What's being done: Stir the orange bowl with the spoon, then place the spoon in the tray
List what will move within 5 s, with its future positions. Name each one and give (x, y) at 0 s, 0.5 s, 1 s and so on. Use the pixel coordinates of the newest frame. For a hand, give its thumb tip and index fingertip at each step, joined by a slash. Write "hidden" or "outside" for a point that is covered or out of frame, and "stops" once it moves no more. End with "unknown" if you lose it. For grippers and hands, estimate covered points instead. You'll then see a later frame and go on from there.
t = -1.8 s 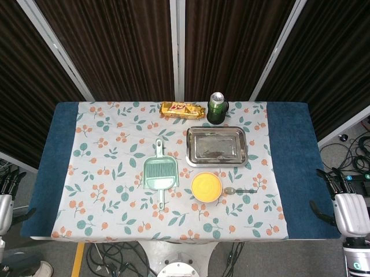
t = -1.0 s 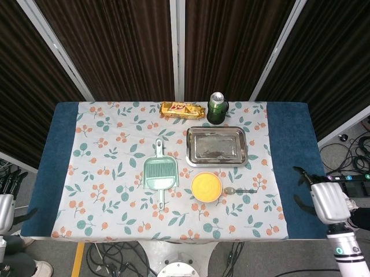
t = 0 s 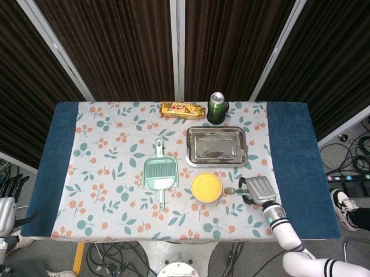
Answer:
metal spoon: (239, 191) (239, 191) (239, 191) (240, 190) (236, 184) (216, 181) (209, 183) (208, 182) (208, 182) (208, 181) (209, 179)
left robot hand: (38, 212)/(29, 177) (38, 214)/(29, 177) (37, 214)/(29, 177) (37, 214)/(28, 178) (36, 214)/(27, 178) (35, 215)/(25, 180) (35, 216)/(24, 181) stops
right robot hand: (243, 196)/(240, 188) (243, 194)/(242, 189) (243, 194)/(242, 189) (244, 192)/(243, 188) (243, 184)/(240, 181) (223, 181)/(219, 177) (215, 186)/(210, 176) (214, 183)/(210, 177) (212, 182)/(209, 178) (212, 181)/(210, 177) (212, 177)/(210, 175)

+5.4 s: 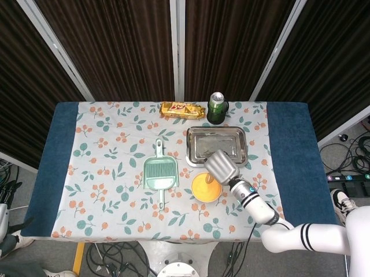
metal spoon: (212, 173) (210, 174) (206, 179) (208, 180) (209, 178) (207, 179) (208, 178) (208, 178) (208, 178) (206, 177) (205, 176)
right robot hand: (213, 171)/(209, 170) (211, 173)/(207, 171) (207, 178)/(202, 177) (208, 180)/(203, 177) (210, 178)/(204, 175) (208, 179)/(202, 176) (209, 178)/(203, 174) (209, 177)/(203, 173) (208, 177)/(202, 174) (206, 177)/(200, 175) (205, 177)/(199, 175)

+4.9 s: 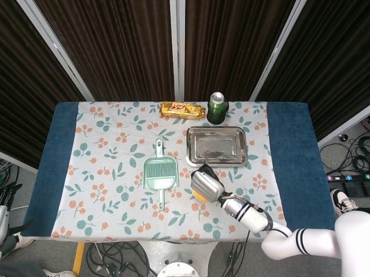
metal spoon: (204, 176) (207, 177) (203, 174) (206, 179) (207, 175) (207, 173) (208, 173) (209, 168) (217, 155) (219, 149) (214, 144)
left robot hand: (34, 219)/(22, 185) (32, 220)/(21, 186) (34, 219)/(21, 185) (34, 220)/(23, 186) (34, 218)/(24, 184) (34, 219)/(24, 185) (36, 219)/(27, 184) stops
right robot hand: (204, 177)/(198, 175) (207, 177)/(202, 174) (202, 176)/(195, 173) (206, 179)/(200, 176) (206, 175)/(201, 172) (207, 174)/(202, 170) (208, 173)/(202, 170) (209, 168)/(203, 165) (221, 153)/(217, 148) (230, 147)/(227, 141) (233, 143)/(230, 136)

